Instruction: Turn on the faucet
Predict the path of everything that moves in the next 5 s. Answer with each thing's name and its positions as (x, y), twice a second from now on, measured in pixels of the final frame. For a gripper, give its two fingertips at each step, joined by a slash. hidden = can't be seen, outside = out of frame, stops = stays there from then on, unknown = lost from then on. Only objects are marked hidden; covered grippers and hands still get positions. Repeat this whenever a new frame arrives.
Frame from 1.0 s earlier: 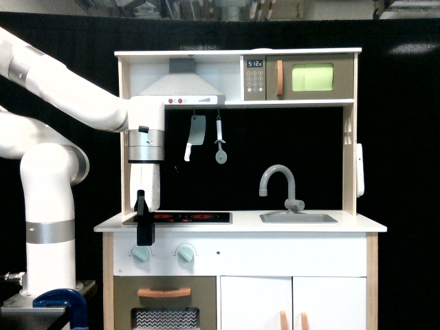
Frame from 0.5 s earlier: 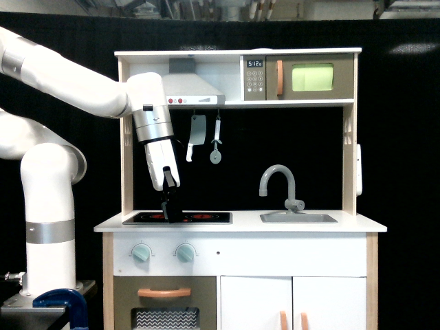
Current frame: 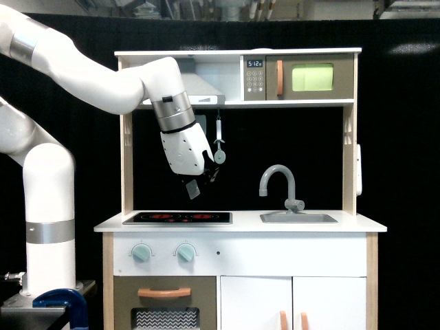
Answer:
gripper: (189, 193)/(215, 195) (192, 184)/(226, 187) (189, 188)/(224, 190) (188, 189)/(224, 191) (189, 187)/(224, 188) (194, 182)/(228, 183) (204, 177)/(236, 178) (212, 176)/(242, 177) (218, 179)/(247, 180) (226, 182)/(256, 183) (234, 184)/(263, 185)

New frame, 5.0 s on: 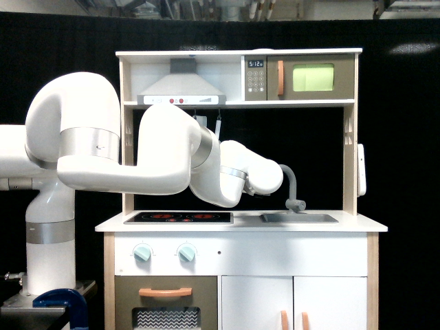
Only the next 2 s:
gray toy faucet: (285, 187) (289, 188) (294, 188) (296, 188) (298, 188)
gripper: (234, 184)/(263, 185) (243, 185)/(274, 185) (255, 184)/(287, 185) (263, 185)/(295, 186) (264, 186)/(297, 187)

